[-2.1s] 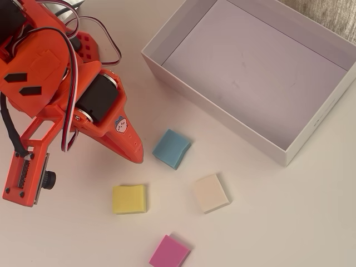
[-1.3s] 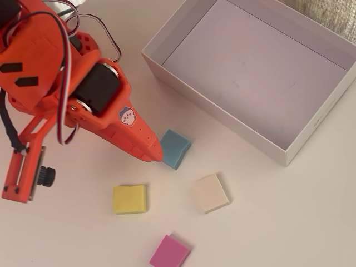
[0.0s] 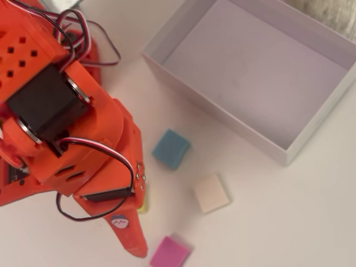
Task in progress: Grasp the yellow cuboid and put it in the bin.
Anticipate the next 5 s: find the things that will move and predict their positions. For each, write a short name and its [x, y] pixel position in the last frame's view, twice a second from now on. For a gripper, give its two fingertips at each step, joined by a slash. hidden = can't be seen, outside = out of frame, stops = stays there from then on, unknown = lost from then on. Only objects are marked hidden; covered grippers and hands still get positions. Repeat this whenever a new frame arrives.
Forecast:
yellow cuboid: [130, 199] [130, 199] [129, 196] [129, 192] [228, 178] [263, 31] [234, 57] stops
gripper: [138, 170]/[141, 241] [124, 164]/[128, 224] [121, 170]/[124, 214] [123, 179]/[124, 195] [217, 176]/[229, 187] [254, 35]/[270, 28] [258, 37]/[315, 3] [205, 168]/[223, 153] [136, 170]/[156, 181] [128, 164]/[131, 166] [126, 164]/[126, 164]

